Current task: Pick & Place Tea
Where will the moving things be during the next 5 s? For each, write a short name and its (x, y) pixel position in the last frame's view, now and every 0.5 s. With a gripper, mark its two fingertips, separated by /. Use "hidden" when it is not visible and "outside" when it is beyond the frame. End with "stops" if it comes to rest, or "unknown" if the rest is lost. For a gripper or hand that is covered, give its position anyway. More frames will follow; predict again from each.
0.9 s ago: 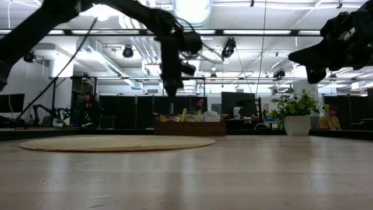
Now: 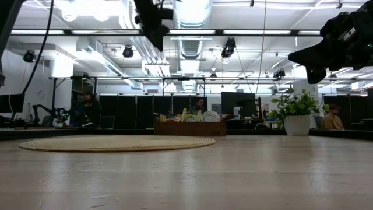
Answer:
robot's left gripper: (158, 46)/(162, 50) (158, 19)/(161, 15) (162, 72)/(165, 73) (174, 91)/(176, 96) (177, 99)/(178, 105) (179, 104)/(180, 111) (178, 108)/(178, 114) (176, 116)/(177, 123) (176, 116)/(177, 122) (176, 103)/(178, 107) (178, 56)/(183, 56)

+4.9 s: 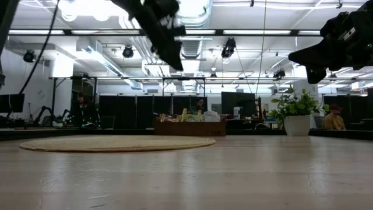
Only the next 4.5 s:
robot's left gripper: (179, 67)/(183, 69) (169, 31)/(176, 25) (170, 24)/(171, 12) (133, 22)/(129, 8) (115, 31)/(112, 19) (106, 30)/(102, 17) (104, 56)/(101, 44) (101, 70)/(97, 61) stops

